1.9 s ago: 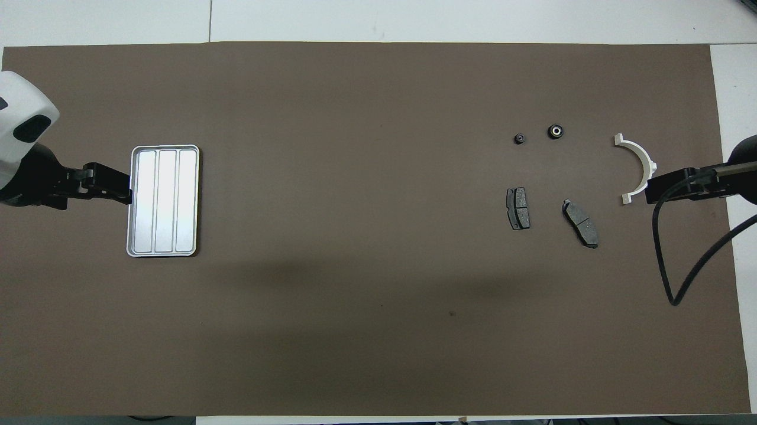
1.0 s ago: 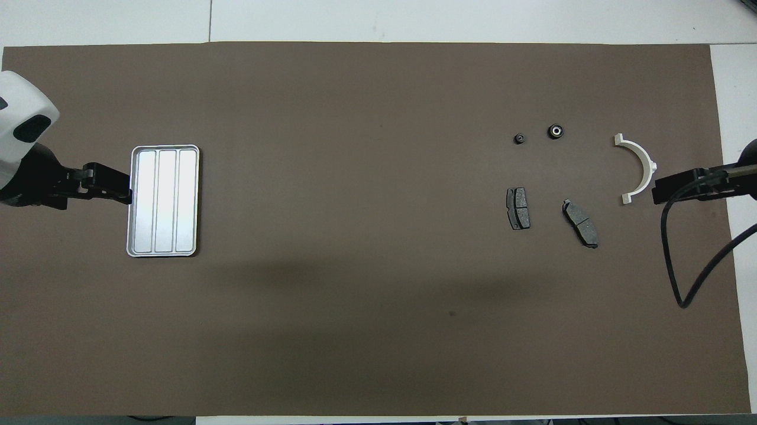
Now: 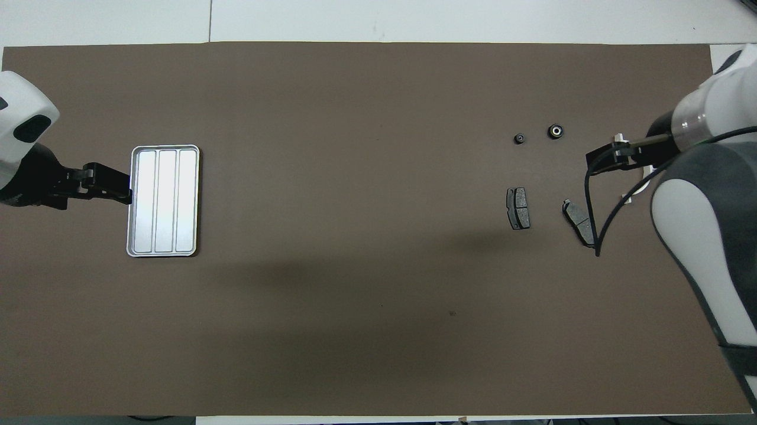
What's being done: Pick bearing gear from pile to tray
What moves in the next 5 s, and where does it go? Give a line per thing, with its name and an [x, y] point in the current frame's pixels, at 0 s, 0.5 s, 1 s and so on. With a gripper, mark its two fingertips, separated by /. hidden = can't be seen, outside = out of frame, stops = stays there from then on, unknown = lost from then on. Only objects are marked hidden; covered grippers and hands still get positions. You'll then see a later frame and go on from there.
robot's right gripper: [653, 161]/[594, 168] [587, 149]/[539, 151] [550, 138]/[509, 140] [539, 132]/[502, 135] [540, 135]/[504, 138] [543, 141]/[506, 144] [534, 142]/[515, 143] [533, 141]/[522, 142] [536, 142]/[526, 142] [523, 139]/[510, 140] [392, 183]/[380, 177]

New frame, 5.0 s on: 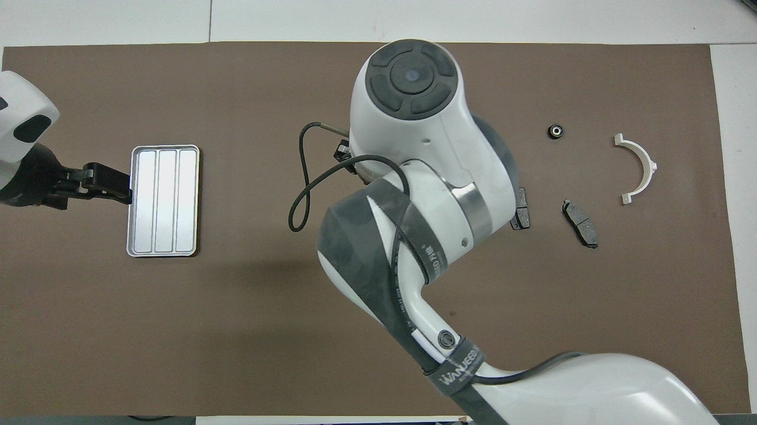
robot's left gripper: [125, 196]/[63, 201] [125, 196]/[63, 201] [125, 196]/[63, 201] [125, 196]/[63, 201] [125, 196]/[63, 201] [125, 196]/[63, 201] [126, 197]/[64, 202] [161, 187]/[104, 206] [272, 189]/[228, 215] [341, 189]/[307, 214] [346, 182]/[314, 207]
robot's right gripper: [385, 185]/[372, 179] [337, 206]/[327, 200] [332, 203]/[324, 197] [340, 208]/[320, 195] [378, 196]/[339, 177] [515, 115]/[466, 116] [594, 108]/[547, 115] [592, 123]/[550, 125] [578, 126]/[538, 126] [575, 131]/[535, 130] [567, 132]/[541, 132]

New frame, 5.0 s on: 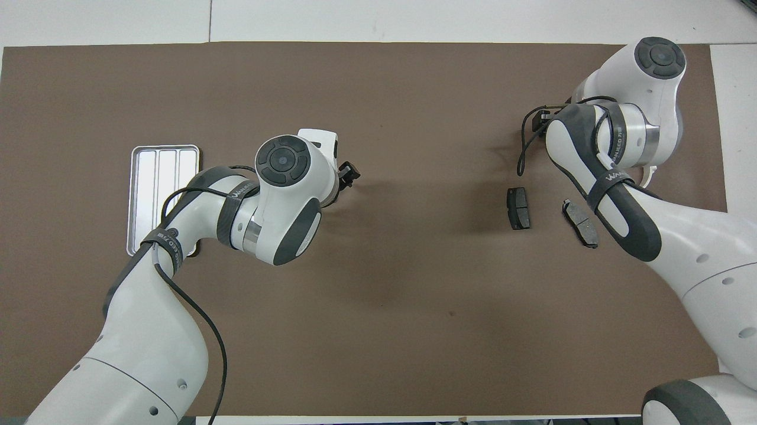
robot's left gripper: [345, 182]/[313, 206] [346, 189]/[316, 212] [340, 192]/[326, 202] [333, 193]/[323, 201] [255, 186]/[243, 194] [167, 204]/[153, 207] [169, 218]/[156, 219] [158, 228]/[145, 229] [167, 227]/[154, 229] [170, 230]/[155, 232] [212, 192]/[172, 205]
robot's right gripper: [568, 132]/[540, 132] [562, 131]/[548, 131] [562, 131]/[548, 131] [577, 131]/[561, 131] [576, 139]/[556, 139] [431, 186]/[413, 176] [359, 211]/[345, 201] [347, 215]/[335, 206] [348, 214]/[336, 205] [379, 192]/[346, 167] [468, 149]/[425, 132]

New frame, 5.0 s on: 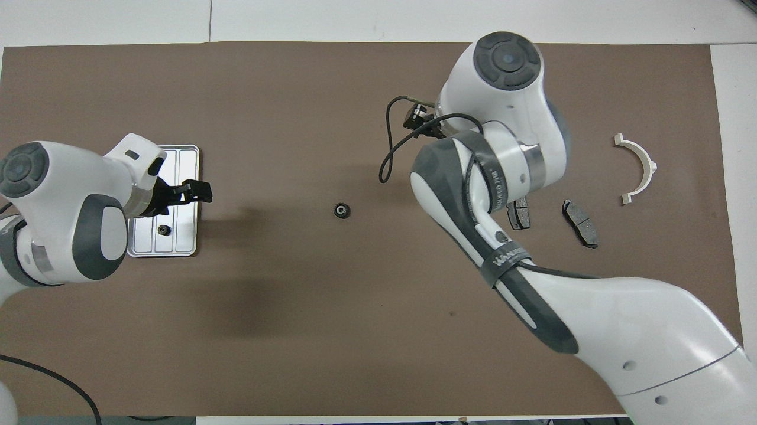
larger black bearing gear: [342, 211] [342, 211] [342, 211] hidden hidden hidden hidden hidden [266, 184] [172, 176] [157, 177]
robot's left gripper: [206, 195]/[166, 207] [329, 184]/[292, 208] [341, 185]/[318, 200] [352, 204]/[330, 217] [351, 204]/[329, 218] [350, 202]/[328, 215] [349, 202]/[327, 215] [345, 202]/[332, 210] [265, 176]/[251, 183] [161, 166]/[146, 171] [164, 176]/[149, 180]
robot's right gripper: [462, 151]/[420, 133] [577, 115]/[529, 118] [665, 122]/[609, 128] [721, 160]/[656, 169] [721, 171]/[656, 177] stops

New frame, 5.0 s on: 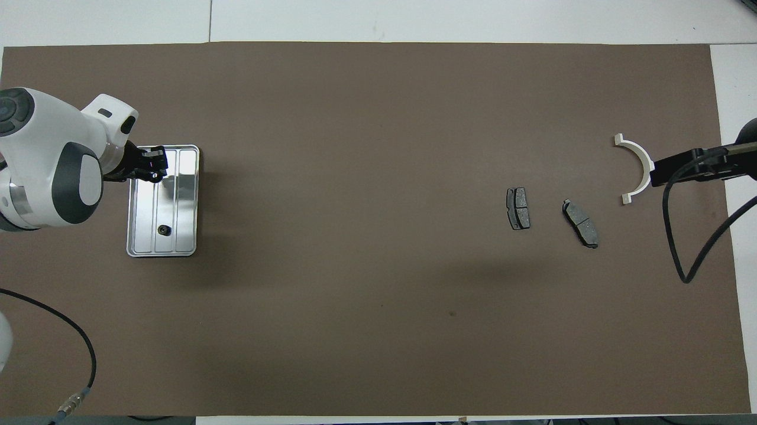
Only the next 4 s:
robot's left gripper: [163, 175]/[148, 179] [169, 181]/[152, 186] [156, 170]/[113, 185] [109, 194]/[55, 211] [101, 201]/[44, 220] [93, 200]/[35, 219] [95, 199]/[35, 216] [87, 195]/[26, 213] [87, 198]/[25, 215]

